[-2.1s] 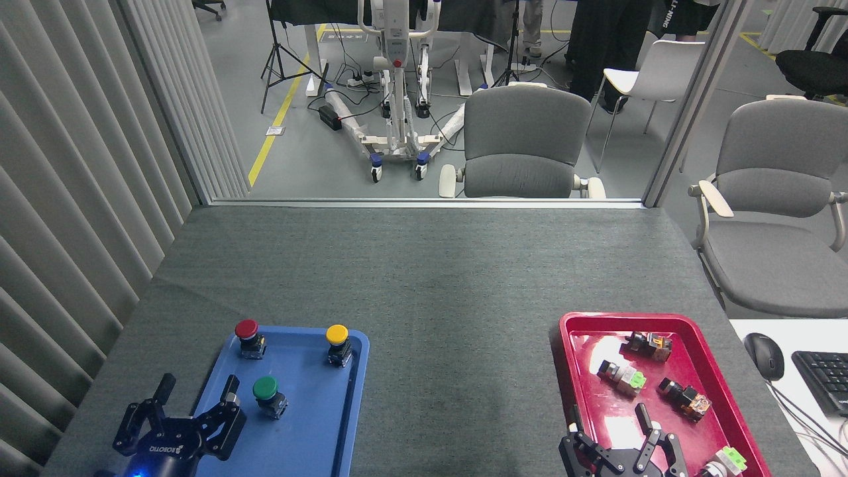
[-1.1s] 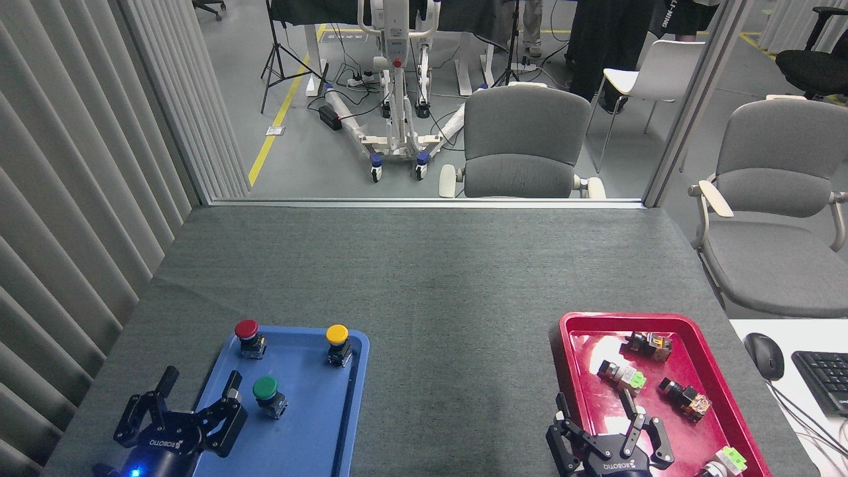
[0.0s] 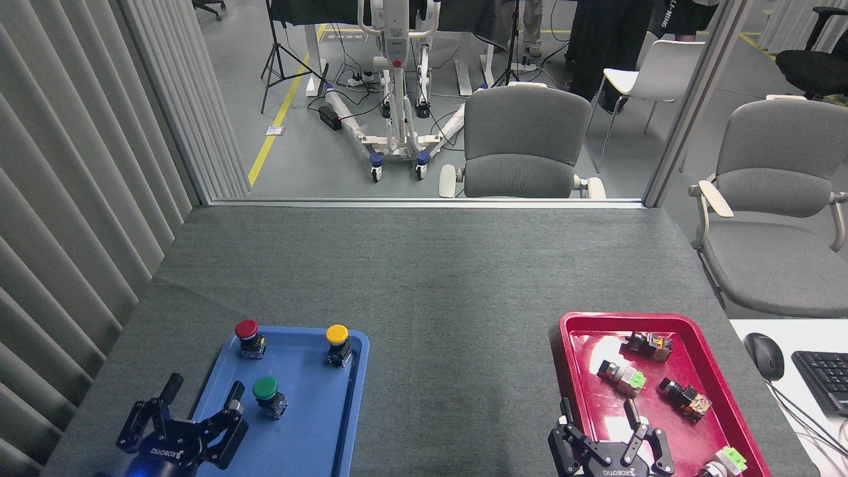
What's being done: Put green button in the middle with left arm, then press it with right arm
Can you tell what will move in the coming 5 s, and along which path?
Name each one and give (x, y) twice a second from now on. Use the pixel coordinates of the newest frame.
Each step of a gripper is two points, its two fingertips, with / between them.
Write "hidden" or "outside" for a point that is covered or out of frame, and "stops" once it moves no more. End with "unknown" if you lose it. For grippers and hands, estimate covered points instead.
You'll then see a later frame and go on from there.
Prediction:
green push button: (269, 396) (269, 396) (269, 396) (269, 396) (277, 391) (318, 368) (431, 364) (450, 380) (438, 395) (435, 403) (436, 404)
robot's left gripper: (181, 371)/(238, 379) (199, 379)/(252, 387) (236, 394)/(283, 406) (245, 390)/(287, 399) (268, 378)/(275, 380) (325, 349)/(325, 349) (467, 345)/(467, 345) (451, 355)/(451, 355) (438, 379)/(450, 385) (421, 374)/(470, 396) (328, 368)/(382, 385)

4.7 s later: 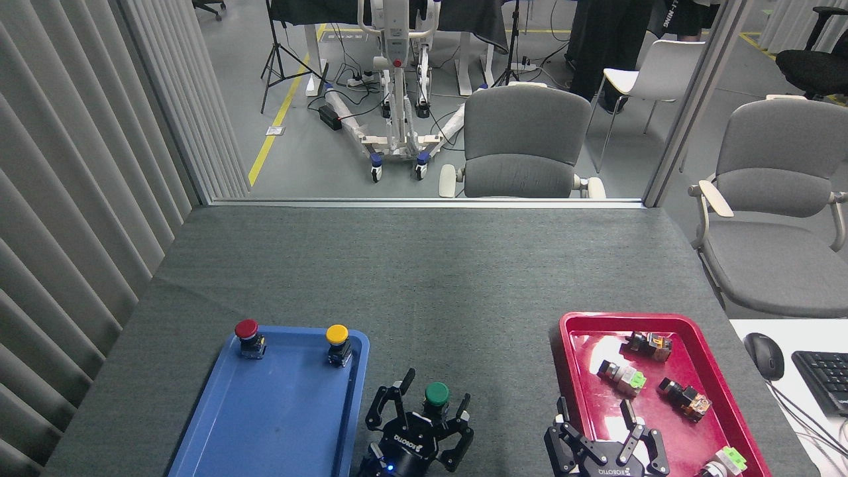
robot's left gripper: (413, 367)/(463, 389) (248, 371)/(302, 387) (203, 394)/(257, 402) (180, 384)/(237, 387) (164, 377)/(224, 378) (142, 378)/(204, 377) (138, 386)/(198, 381) stops
robot's right gripper: (620, 400)/(562, 399) (602, 382)/(553, 382) (487, 348)/(487, 348) (448, 366)/(448, 366) (441, 387)/(441, 387) (442, 369)/(439, 370) (516, 361)/(463, 366) (600, 389)/(545, 388) (621, 396)/(565, 392) (623, 391)/(566, 387) (628, 386)/(571, 381)

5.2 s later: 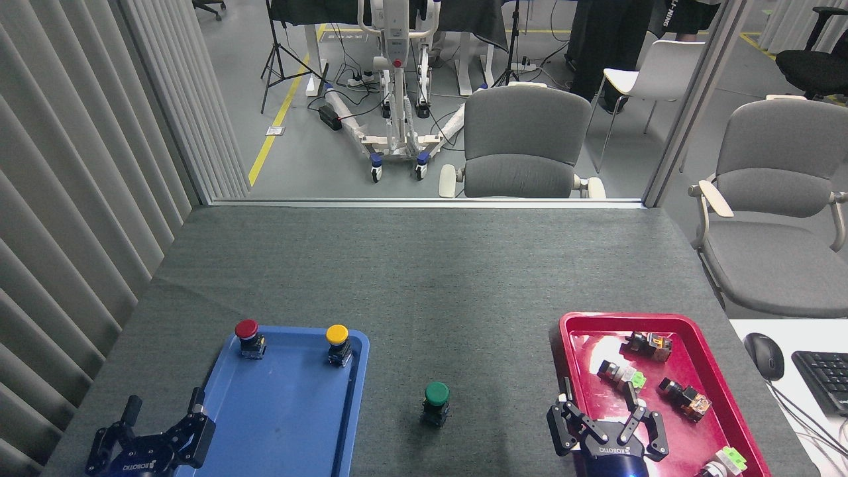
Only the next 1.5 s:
robot's left gripper: (137, 393)/(196, 385) (142, 394)/(200, 387) (138, 386)/(196, 381) (150, 380)/(206, 378)
robot's right gripper: (623, 382)/(566, 379) (632, 373)/(574, 372) (630, 401)/(571, 398) (628, 408)/(569, 406)

